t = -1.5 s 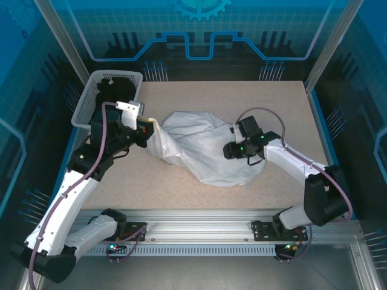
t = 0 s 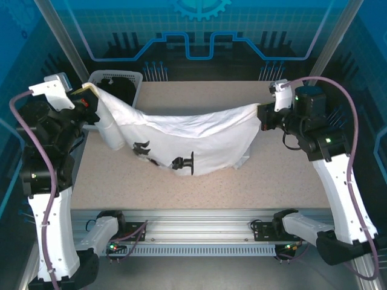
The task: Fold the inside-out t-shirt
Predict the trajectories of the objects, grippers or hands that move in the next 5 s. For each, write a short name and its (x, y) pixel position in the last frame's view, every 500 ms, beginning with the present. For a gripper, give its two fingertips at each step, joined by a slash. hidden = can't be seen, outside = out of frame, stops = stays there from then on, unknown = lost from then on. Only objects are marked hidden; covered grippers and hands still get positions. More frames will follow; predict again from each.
white t-shirt: (179, 137) (177, 148) (175, 160) (174, 162) (174, 162) (174, 162) (174, 162) (174, 162) (174, 162) (174, 162) (178, 145)
robot's left gripper: (91, 87)/(91, 87) (120, 118)/(120, 118) (121, 116)/(121, 116) (121, 115)/(122, 115) (122, 114)/(122, 114) (122, 114)/(122, 114) (122, 114)/(122, 114) (122, 114)/(122, 114) (123, 114)/(123, 114) (123, 115)/(123, 114) (112, 106)/(112, 106)
robot's right gripper: (258, 108)/(259, 107) (222, 137)/(223, 137) (226, 138)/(231, 138) (229, 146)/(235, 144) (224, 144)/(230, 141) (224, 148)/(231, 144) (223, 144)/(229, 139) (222, 144)/(227, 140) (224, 143)/(228, 140) (225, 142)/(225, 142) (250, 109)/(250, 109)

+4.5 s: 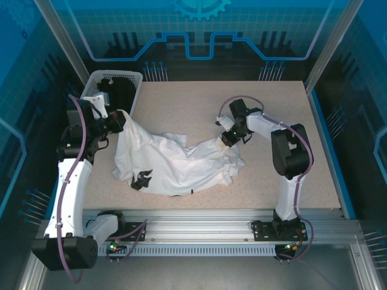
white t-shirt: (174, 162) (178, 145) (185, 133) (192, 122) (187, 118) (185, 127) (196, 139) (201, 143) (204, 145) (201, 143) (190, 135)
robot's left gripper: (123, 115)/(123, 114) (111, 105)/(112, 105) (47, 56)/(47, 56) (108, 62)/(108, 62) (72, 58)/(73, 58) (33, 49)/(33, 49) (134, 53)/(135, 53) (148, 80)/(156, 74) (208, 152)/(217, 156) (189, 152)/(199, 152) (176, 141)/(187, 142)
robot's right gripper: (225, 142)/(225, 142) (251, 108)/(251, 108) (303, 81)/(303, 81) (281, 73)/(281, 73) (313, 71)/(313, 71) (353, 72)/(353, 72) (290, 69)/(290, 69) (263, 91)/(271, 91) (247, 146)/(255, 147) (239, 146)/(246, 147) (232, 141)/(240, 141)

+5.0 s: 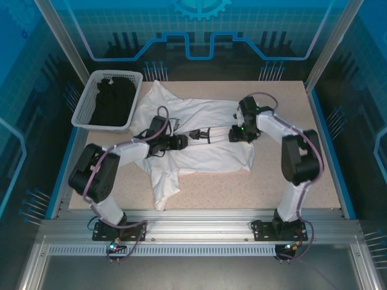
robot's left gripper: (175, 141)/(186, 142) (217, 166)/(222, 175) (217, 169)/(217, 170) (210, 165)/(210, 165) (210, 167)/(210, 167) (210, 168)/(210, 168) (211, 165)/(211, 165) (211, 167)/(211, 167) stops
robot's right gripper: (232, 140)/(239, 140) (246, 164)/(254, 165) (245, 164)/(246, 164) (235, 143)/(236, 143) (239, 150)/(246, 149) (233, 152)/(235, 152) (244, 140)/(246, 139) (238, 148)/(245, 146) (235, 149)/(239, 149) (237, 140)/(237, 140) (235, 142)/(235, 142)

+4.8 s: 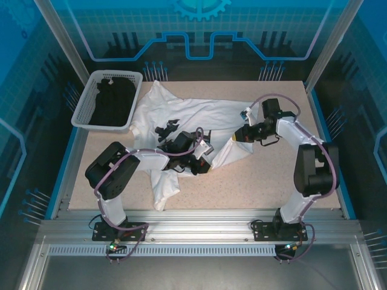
robot's left gripper: (211, 168)/(211, 168) (210, 169)/(210, 169) (210, 169)/(211, 169) (210, 169)/(211, 169) (210, 169)/(211, 169) (210, 169)/(211, 169) (210, 169)/(211, 169) (203, 163)/(210, 167) (160, 177)/(172, 176) (175, 188)/(179, 188) (159, 164)/(159, 164)
robot's right gripper: (233, 139)/(233, 139) (237, 145)/(238, 145) (244, 148)/(248, 148) (234, 145)/(241, 144) (232, 146)/(236, 146) (231, 146)/(235, 146) (232, 145)/(233, 145) (248, 145)/(248, 145) (247, 142)/(247, 142) stops

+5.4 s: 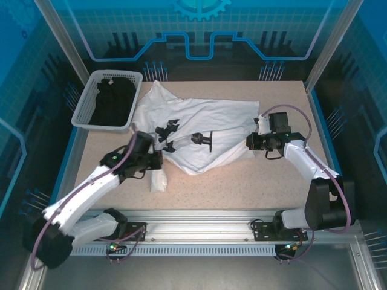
white t-shirt: (190, 132) (190, 133) (190, 134) (190, 134) (190, 134) (190, 132) (190, 123) (195, 134) (202, 129) (200, 106) (199, 122)
robot's left gripper: (160, 159)/(160, 159) (187, 153)/(197, 154) (172, 194)/(183, 196) (176, 189)/(187, 191) (181, 186)/(184, 186) (175, 186)/(175, 186) (137, 117)/(137, 117) (86, 72)/(87, 72) (134, 58)/(134, 58) (104, 58)/(104, 58) (57, 62)/(57, 62)
robot's right gripper: (247, 142)/(247, 142) (247, 142)/(247, 142) (247, 143)/(248, 143) (247, 144)/(247, 144) (247, 144)/(247, 144) (247, 144)/(247, 144) (272, 101)/(273, 101) (315, 85)/(316, 85) (283, 70)/(284, 70) (313, 71)/(313, 71) (371, 85)/(371, 85)

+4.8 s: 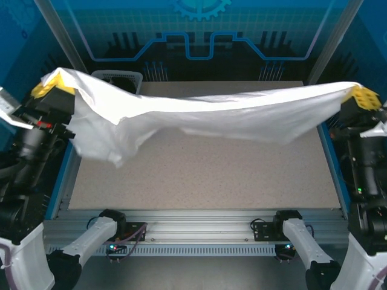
white t-shirt: (193, 114) (206, 134) (210, 141) (205, 137) (205, 137) (205, 137) (205, 137) (205, 137) (205, 136) (204, 135) (204, 126)
robot's left gripper: (66, 70)/(66, 70) (117, 37)/(118, 37) (171, 68)/(178, 68) (165, 109)/(175, 104) (156, 163)/(167, 159) (158, 166)/(170, 162) (160, 172)/(171, 168) (153, 200)/(163, 197) (156, 202)/(158, 202) (159, 187)/(159, 187) (152, 151)/(152, 151)
robot's right gripper: (356, 86)/(356, 86) (337, 64)/(337, 64) (268, 73)/(275, 72) (257, 112)/(266, 112) (267, 155)/(276, 159) (276, 168)/(286, 172) (278, 171)/(279, 172) (277, 169)/(277, 169) (277, 167)/(278, 168) (280, 165)/(280, 165) (281, 147)/(282, 148)

